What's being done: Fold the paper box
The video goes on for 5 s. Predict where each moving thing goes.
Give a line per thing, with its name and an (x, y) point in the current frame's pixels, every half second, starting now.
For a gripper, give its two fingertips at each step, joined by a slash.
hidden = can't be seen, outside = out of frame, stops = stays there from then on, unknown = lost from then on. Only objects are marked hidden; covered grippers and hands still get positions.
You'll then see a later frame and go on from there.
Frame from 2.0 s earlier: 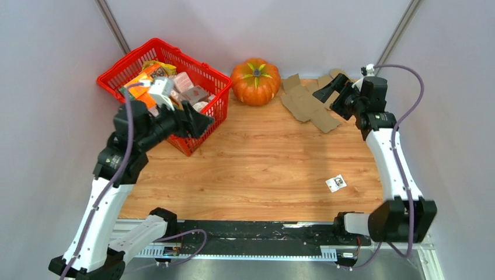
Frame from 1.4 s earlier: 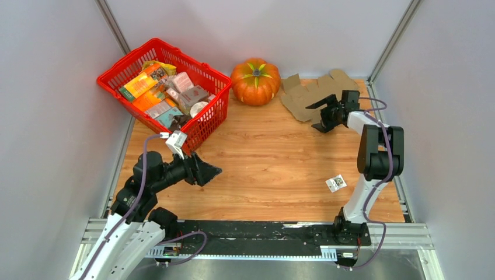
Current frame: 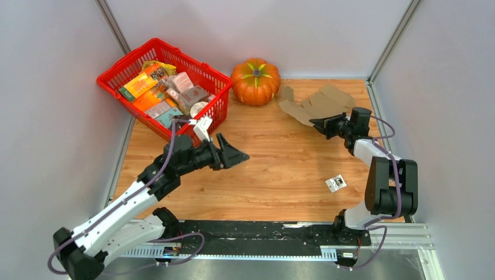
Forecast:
brown cardboard box blank: (316, 106) (310, 121) (303, 125) (298, 130) (293, 138) (269, 139) (264, 143) (262, 146) (260, 147) (260, 149) (254, 156)
robot's left gripper: (237, 157)/(248, 155) (257, 143)/(270, 134) (274, 143)/(286, 135) (287, 140)/(288, 138) (269, 148)/(269, 148) (245, 145)/(245, 145) (243, 148)/(243, 148) (242, 148)/(242, 148) (230, 145)/(236, 148) (218, 147)/(224, 149) (221, 144)/(221, 144)
robot's right gripper: (311, 120)/(311, 120) (307, 137)/(307, 137) (301, 140)/(301, 140) (299, 143)/(299, 149) (287, 142)/(300, 147) (272, 130)/(286, 120) (251, 126)/(256, 112) (248, 129)/(250, 121) (250, 122)/(250, 122) (255, 119)/(256, 119) (259, 126)/(265, 116)

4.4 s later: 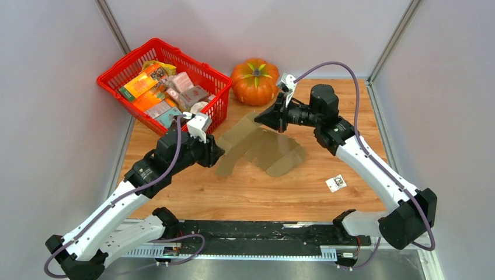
brown cardboard box blank: (261, 148) (255, 155) (249, 162) (244, 169) (244, 169) (244, 169) (244, 169) (246, 166) (253, 154) (258, 153) (264, 155)
robot's left gripper: (218, 148)/(224, 150) (221, 144)/(221, 144) (225, 140)/(225, 140) (226, 140)/(226, 140) (227, 140)/(227, 140) (227, 138)/(229, 140) (238, 139)/(242, 141) (244, 137)/(249, 140) (225, 148)/(231, 149) (232, 142)/(241, 145) (248, 137)/(256, 140)
robot's right gripper: (255, 118)/(255, 118) (258, 125)/(260, 121) (254, 126)/(261, 108) (240, 145)/(245, 129) (239, 138)/(243, 131) (240, 140)/(240, 140) (243, 137)/(244, 137) (249, 134)/(249, 134) (261, 128)/(261, 127) (267, 123)/(267, 123) (277, 124)/(277, 124)

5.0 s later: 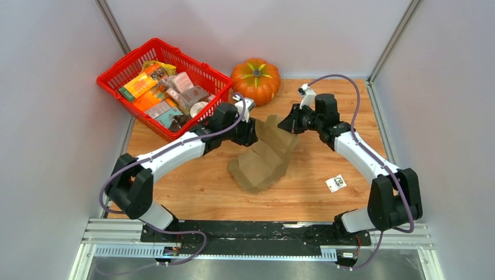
brown cardboard box blank: (265, 155) (267, 155) (268, 156) (268, 157) (268, 159) (268, 161) (268, 161) (268, 162) (268, 164) (267, 165) (262, 165)
robot's left gripper: (250, 136)/(257, 139) (257, 141)/(264, 144) (260, 145)/(268, 149) (261, 149)/(266, 151) (267, 150)/(270, 151) (269, 158)/(273, 160) (250, 135)/(259, 139) (244, 127)/(254, 133) (246, 127)/(252, 132) (250, 136)/(250, 136) (250, 142)/(250, 142)
robot's right gripper: (279, 125)/(279, 125) (290, 128)/(290, 128) (288, 127)/(288, 127) (287, 128)/(287, 128) (286, 130)/(286, 130) (284, 131)/(284, 131) (284, 132)/(284, 132) (283, 133)/(283, 132) (282, 133)/(282, 133) (278, 135)/(278, 135) (275, 135)/(275, 135)

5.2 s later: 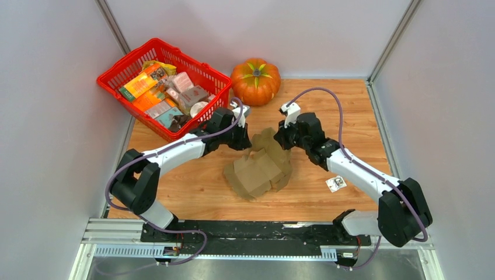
brown cardboard box blank: (260, 166) (258, 169) (256, 174) (255, 174) (254, 174) (253, 174) (253, 172) (254, 170) (255, 169) stops
robot's left gripper: (251, 146)/(251, 146) (252, 155)/(252, 155) (249, 160)/(249, 160) (249, 163)/(252, 164) (241, 158)/(247, 161) (246, 145)/(251, 148) (250, 147)/(250, 147) (246, 148)/(246, 148) stops
robot's right gripper: (274, 137)/(275, 136) (268, 144)/(269, 144) (264, 148)/(264, 148) (259, 148)/(259, 148) (259, 148)/(259, 148) (259, 149)/(259, 149) (258, 151)/(260, 148) (260, 150)/(279, 143) (255, 154)/(264, 168) (261, 148)/(264, 162) (262, 147)/(263, 150)

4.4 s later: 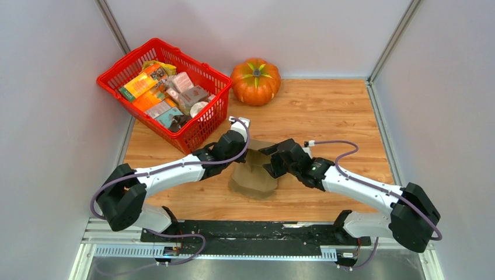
robot's left gripper: (244, 149)/(244, 149) (245, 150)/(245, 150) (232, 148)/(243, 153) (224, 153)/(235, 159) (238, 149)/(248, 156) (245, 149)/(250, 152) (245, 150)/(251, 153) (244, 150)/(244, 150) (243, 148)/(245, 148) (244, 146)/(244, 146) (240, 148)/(240, 148)
robot's right gripper: (261, 150)/(264, 163) (261, 146)/(262, 152) (265, 146)/(265, 146) (265, 145)/(266, 145) (265, 145)/(265, 146) (265, 145)/(265, 145) (264, 148)/(264, 148) (262, 149)/(262, 149) (262, 148)/(262, 148) (262, 148)/(262, 151) (275, 150)/(288, 158)

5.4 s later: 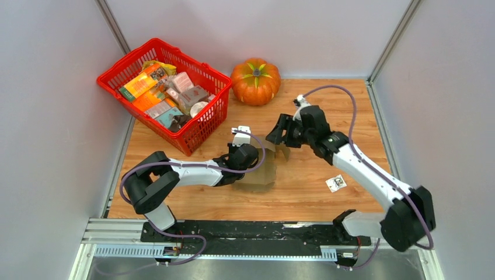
robot's right gripper: (267, 137)/(280, 140) (259, 140)/(268, 143) (259, 139)/(268, 143) (260, 140)/(260, 142) (262, 139)/(268, 146) (275, 159)/(275, 159) (278, 158)/(278, 158) (265, 155)/(265, 155) (262, 156)/(262, 156) (267, 155)/(272, 154) (270, 172)/(271, 171)

